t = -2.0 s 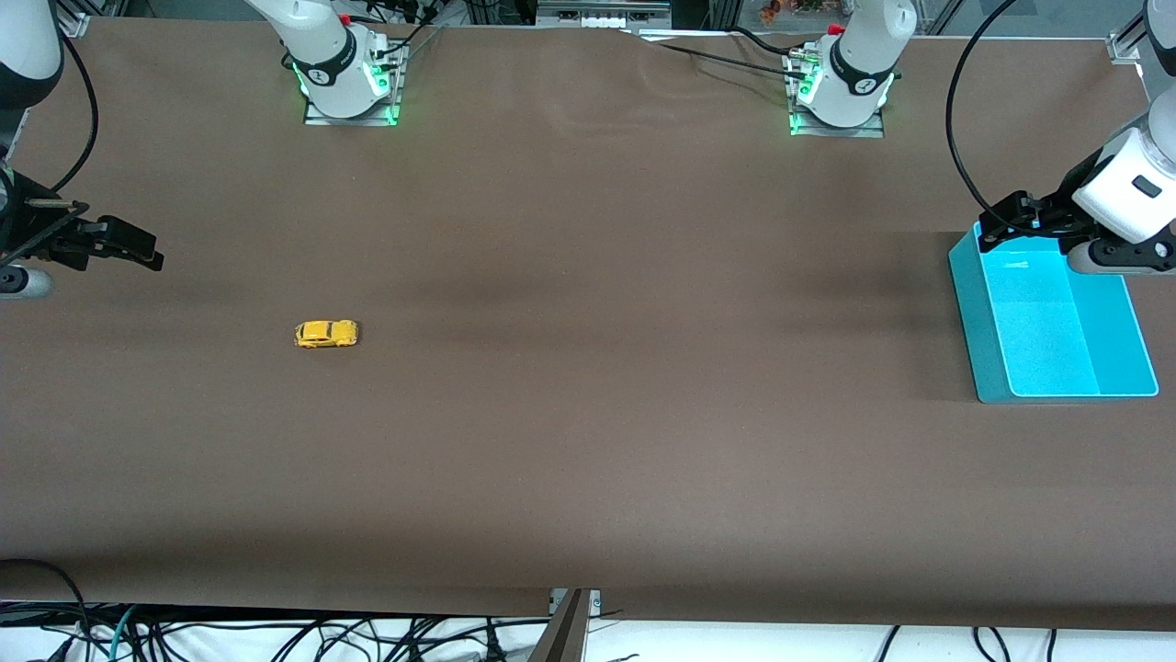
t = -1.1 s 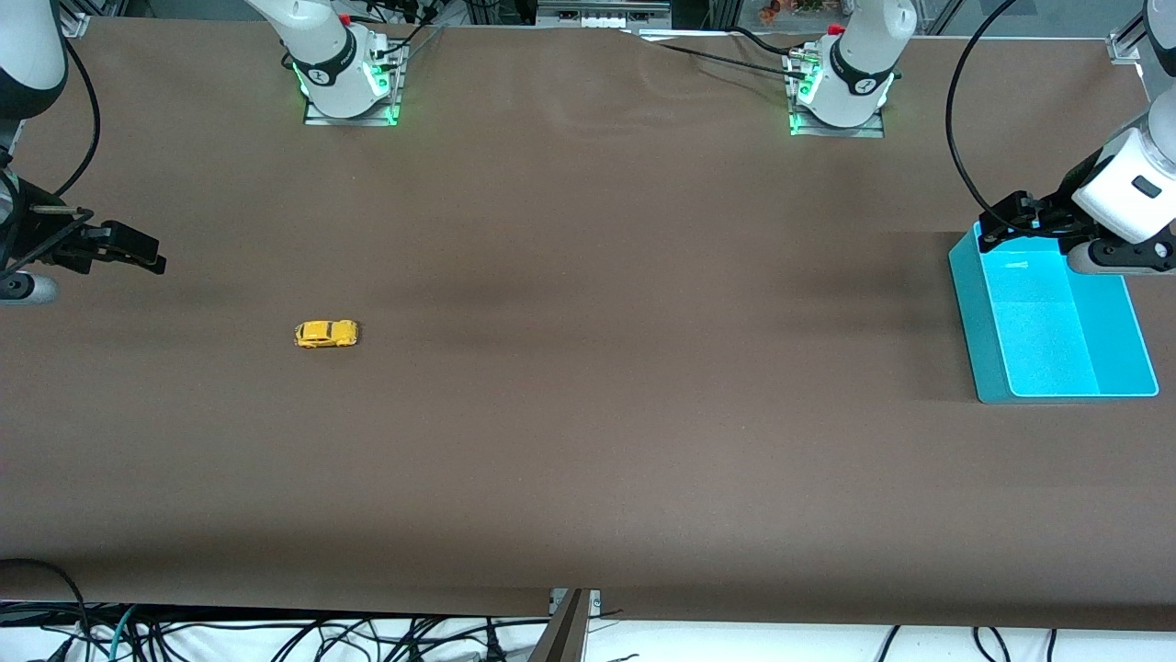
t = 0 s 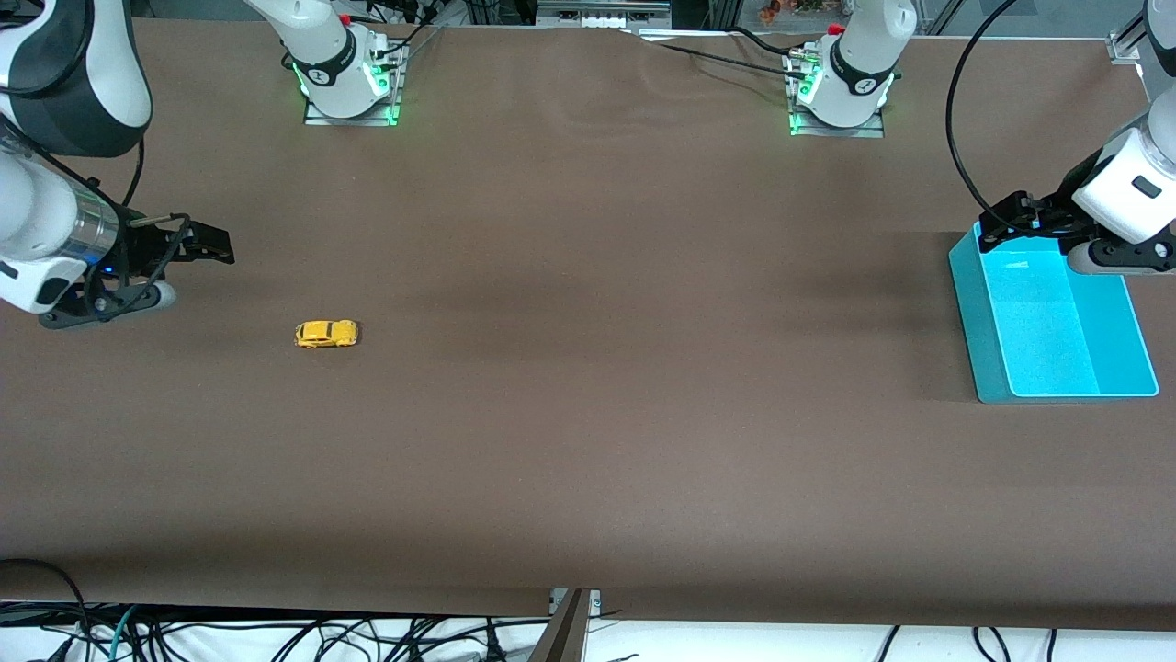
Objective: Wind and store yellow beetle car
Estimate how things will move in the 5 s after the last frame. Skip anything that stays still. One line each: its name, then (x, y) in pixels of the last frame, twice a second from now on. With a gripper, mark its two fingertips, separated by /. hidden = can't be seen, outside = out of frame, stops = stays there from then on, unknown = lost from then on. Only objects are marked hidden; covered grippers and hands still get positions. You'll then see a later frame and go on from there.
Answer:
yellow beetle toy car: (327, 333) (327, 333) (327, 333) (327, 333) (327, 333) (327, 333) (325, 337) (316, 338) (238, 340) (231, 340) (361, 346)
robot's right gripper: (165, 273)/(227, 257) (212, 335)/(249, 290) (258, 374)/(276, 324) (288, 370)/(301, 324) (304, 365)/(315, 319) (310, 358)/(319, 316) (314, 351)/(318, 327) (308, 350)/(312, 329) (218, 350)/(224, 329) (216, 351)/(222, 327) (219, 363)/(229, 320)

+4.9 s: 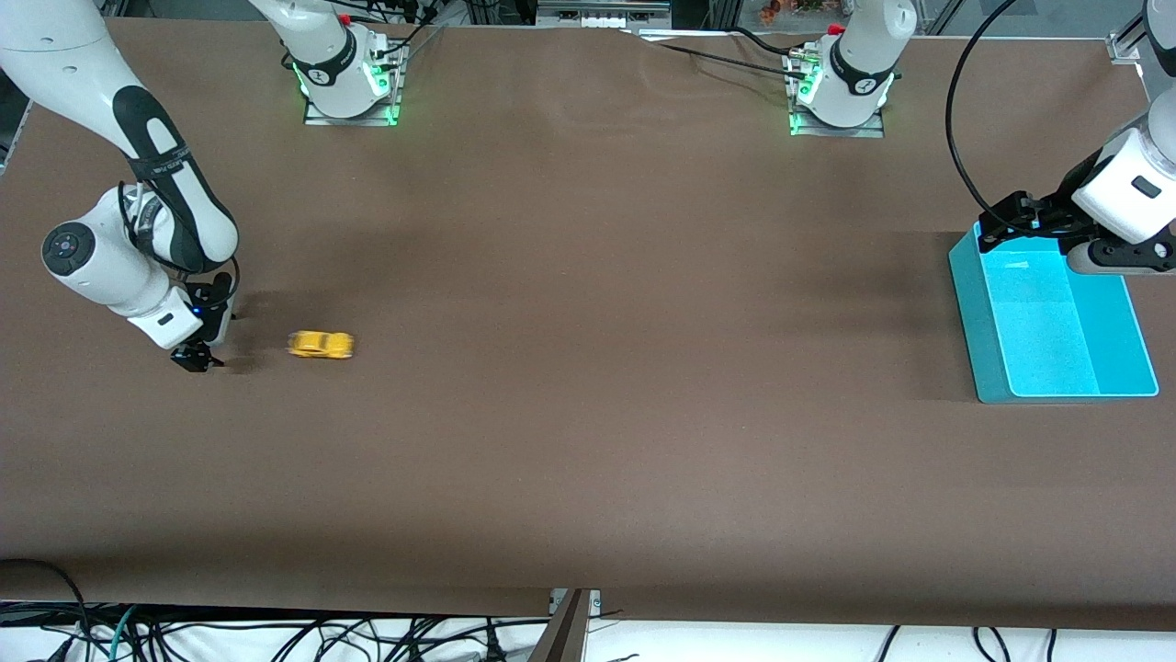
yellow beetle toy car: (322, 344) (581, 361) (842, 375) (877, 377) (912, 379) (939, 381) (939, 381) (939, 381) (939, 381) (942, 376) (974, 337)
robot's left gripper: (984, 244)/(1057, 246) (984, 244)/(1056, 246) (980, 247)/(1052, 249) (979, 248)/(1051, 249) (980, 256)/(1050, 259) (984, 272)/(1044, 297) (967, 312)/(1003, 357) (958, 363)/(976, 412) (931, 360)/(944, 403) (939, 373)/(946, 398) (967, 320)/(972, 348)
robot's right gripper: (218, 362)/(229, 319) (222, 367)/(232, 323) (218, 384)/(237, 339) (207, 391)/(244, 351) (209, 374)/(260, 353) (204, 340)/(264, 329) (116, 299)/(186, 292) (92, 269)/(165, 263) stops

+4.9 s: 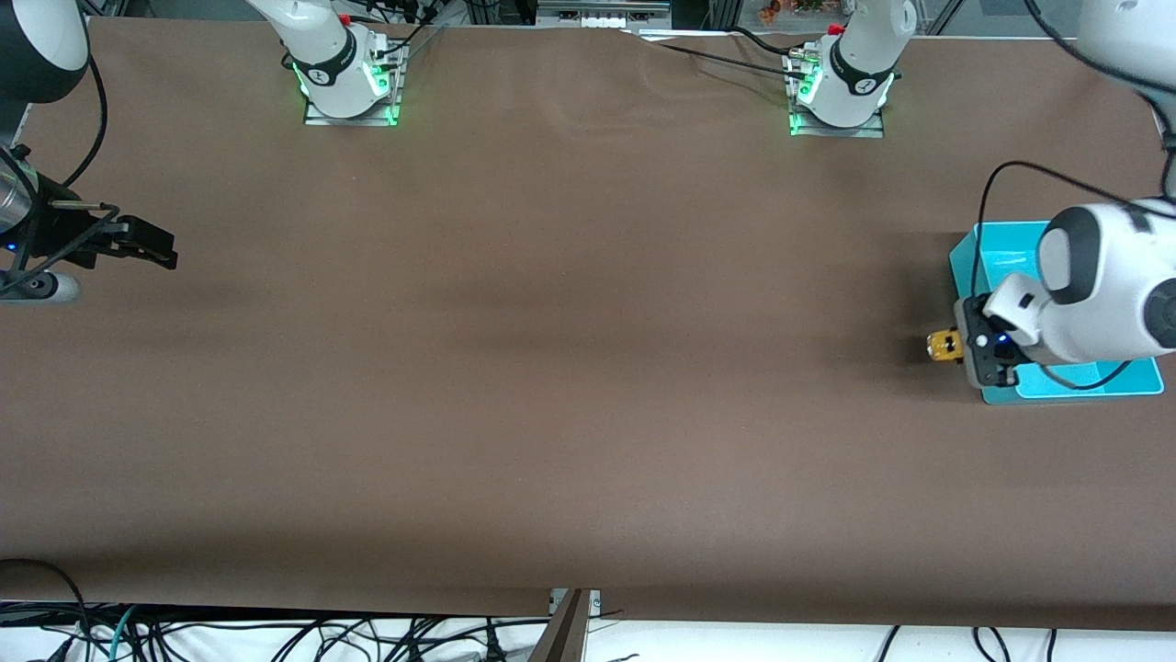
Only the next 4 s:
yellow beetle toy car: (959, 344) (1056, 301) (1045, 312) (1030, 319) stops
robot's left gripper: (956, 332)/(962, 360) (1056, 288)/(1058, 317) (1046, 297)/(1049, 322) (1030, 307)/(1034, 340) (1083, 256)/(1092, 309) (1014, 261)/(1045, 311) (968, 266)/(1030, 295) (977, 251)/(1051, 258) (965, 253)/(1034, 259)

